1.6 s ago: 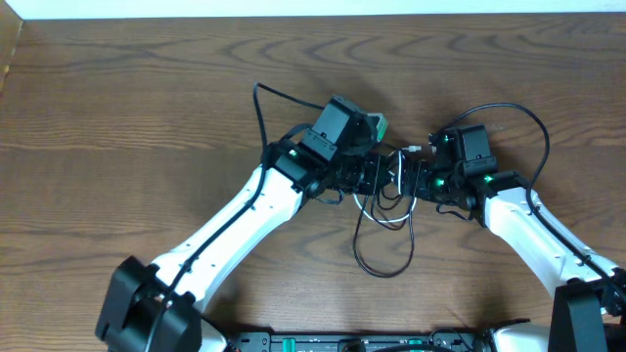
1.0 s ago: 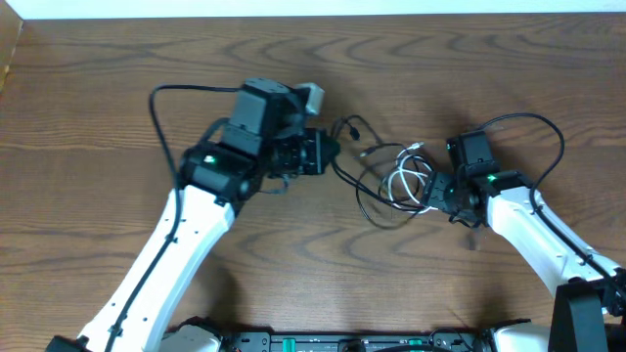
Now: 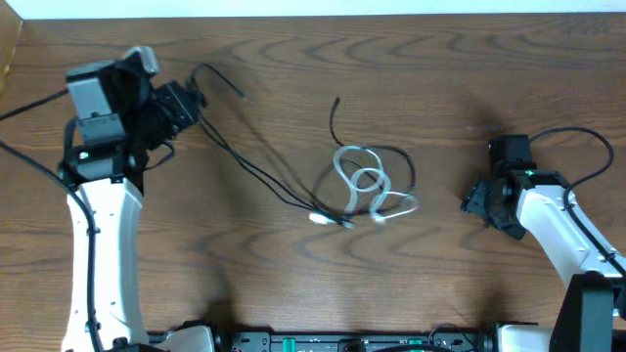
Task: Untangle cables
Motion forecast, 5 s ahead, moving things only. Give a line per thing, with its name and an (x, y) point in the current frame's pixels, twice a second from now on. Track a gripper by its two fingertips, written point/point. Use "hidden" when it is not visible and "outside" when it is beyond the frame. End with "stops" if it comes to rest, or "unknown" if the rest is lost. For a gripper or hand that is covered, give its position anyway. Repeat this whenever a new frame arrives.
white cable: (363, 189) (363, 183) (364, 178) (364, 176) (375, 173) (401, 167) (427, 160) (439, 166) (432, 189) (427, 190) (426, 190)
shorter black USB cable: (298, 171) (319, 186) (340, 200) (349, 208) (348, 211) (346, 216) (344, 221) (340, 224) (336, 223) stops
longer black USB cable: (307, 156) (328, 172) (349, 187) (358, 194) (359, 196) (358, 198) (357, 201) (358, 201) stops
robot's left gripper: (196, 93)/(197, 92) (249, 101)/(250, 100) (298, 149)/(299, 149) (315, 165)/(317, 165) (321, 172)/(323, 172) (316, 179)/(318, 179) (310, 194)/(312, 194) (279, 189)/(281, 189) (262, 186)/(264, 186) stops
robot's right gripper: (473, 205)/(506, 224) (420, 178)/(450, 190) (393, 219)/(423, 230) (411, 192)/(436, 202) (417, 193)/(436, 201) (429, 194)/(429, 194) (503, 135)/(503, 135) outside outside (521, 154)/(544, 170) (463, 171)/(490, 186)

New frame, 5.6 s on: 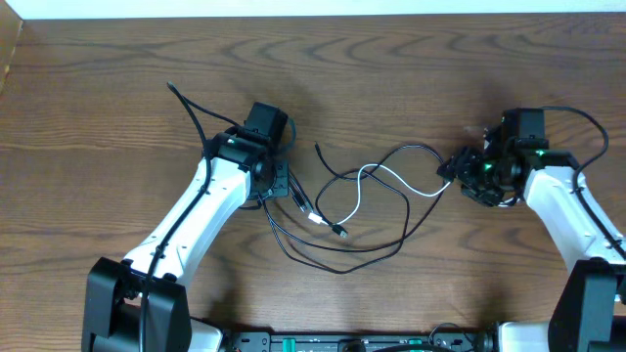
white cable: (426, 190) (429, 186) (431, 183) (490, 173) (585, 158) (597, 97) (601, 112) (606, 146) (603, 157) (602, 158) hidden
shorter black USB cable: (335, 223) (338, 224) (341, 225) (346, 223) (351, 220) (352, 219) (352, 219) (352, 219) (352, 219) (364, 207) (381, 191)
longer black USB cable: (360, 197) (363, 198) (366, 200) (380, 199) (399, 198) (403, 198) (403, 198) (403, 198) (403, 198) (408, 189) (411, 177)
robot's left gripper: (266, 186)/(268, 186) (267, 187)/(269, 187) (267, 187)/(269, 187) (268, 187)/(269, 187) (268, 186)/(270, 186) (268, 187)/(269, 187) (268, 187)/(269, 187) (268, 187)/(269, 187) (268, 187)/(269, 187) (282, 174)/(284, 174) (295, 115)/(323, 116)
robot's right gripper: (439, 171)/(459, 187) (439, 174)/(443, 177) (453, 174)/(453, 174) (588, 96)/(588, 96) outside outside outside outside outside (548, 119)/(575, 136) (461, 132)/(493, 136)

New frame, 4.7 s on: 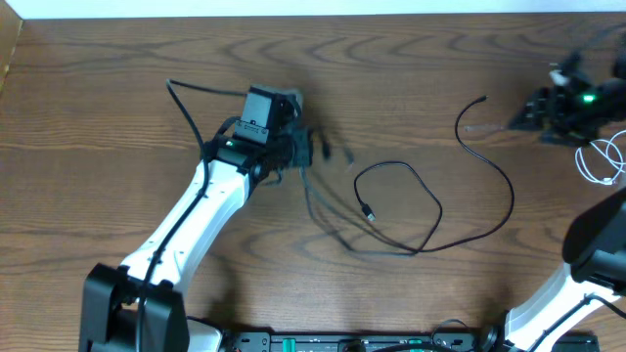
shorter black USB cable: (372, 199) (386, 186) (386, 186) (386, 186) (386, 186) (386, 186) (386, 186) (392, 182) (413, 175) (433, 168) (450, 162)
longer black USB cable: (411, 183) (411, 173) (411, 173) (411, 173) (411, 174) (411, 175) (411, 168) (445, 108) (457, 85) (469, 62) (491, 53)
robot's left gripper: (308, 140)/(310, 140) (283, 151)/(312, 149) (248, 195)/(279, 192) (215, 193)/(244, 183) stops
robot's right gripper: (505, 127)/(534, 138) (439, 141)/(473, 140) (384, 186)/(410, 171) (343, 210)/(361, 192) (346, 203)/(352, 197) (352, 204)/(352, 204) (353, 180)/(353, 180) (454, 63)/(454, 63) (614, 15)/(614, 15) outside outside

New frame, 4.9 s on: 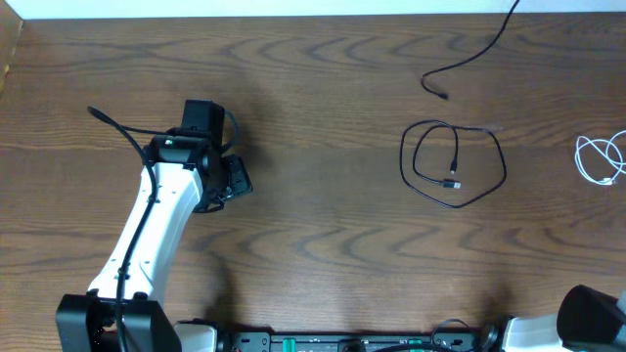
longer black USB cable: (479, 44) (536, 87) (593, 129) (585, 163) (576, 184) (567, 197) (567, 189) (567, 189) (567, 189) (567, 189) (597, 137)
robot's right gripper: outside outside outside outside outside outside (591, 110)/outside (540, 160)/(578, 179) (531, 186)/(552, 197) (540, 194)/(540, 194) (610, 131)/(610, 131)

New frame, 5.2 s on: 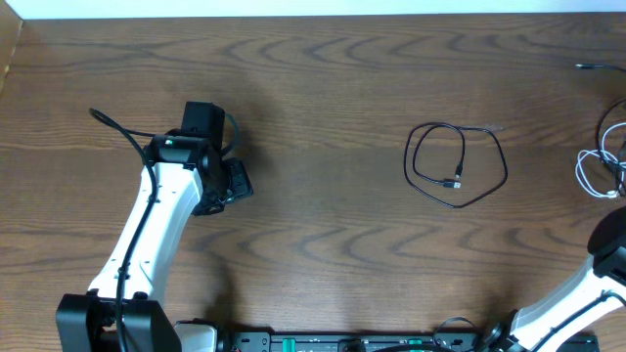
longer black USB cable: (608, 132) (612, 144) (604, 154) (579, 161) (554, 167) (550, 170) (554, 167) (571, 148) (604, 151) (569, 165) (555, 186)
robot's right gripper: outside outside outside (604, 135)/outside (561, 186)/(592, 210) (565, 212)/(592, 235) (578, 223)/(578, 223) (611, 146)/(611, 146) outside outside outside

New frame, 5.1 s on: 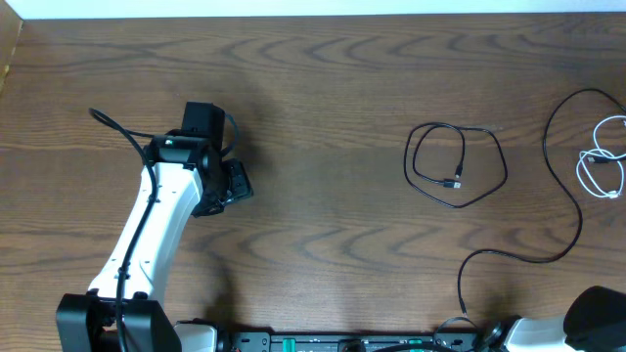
longer black USB cable: (553, 191) (553, 191) (553, 191) (553, 191) (552, 192) (554, 184) (582, 149) (603, 128) (599, 135) (597, 140) (597, 142)
robot's right gripper: outside (597, 165)/(618, 184) (551, 214)/(569, 235) (520, 250)/(534, 272) (526, 257)/(529, 262) (529, 250)/(529, 250) (609, 159)/(609, 159) outside outside outside (524, 128)/(556, 157)

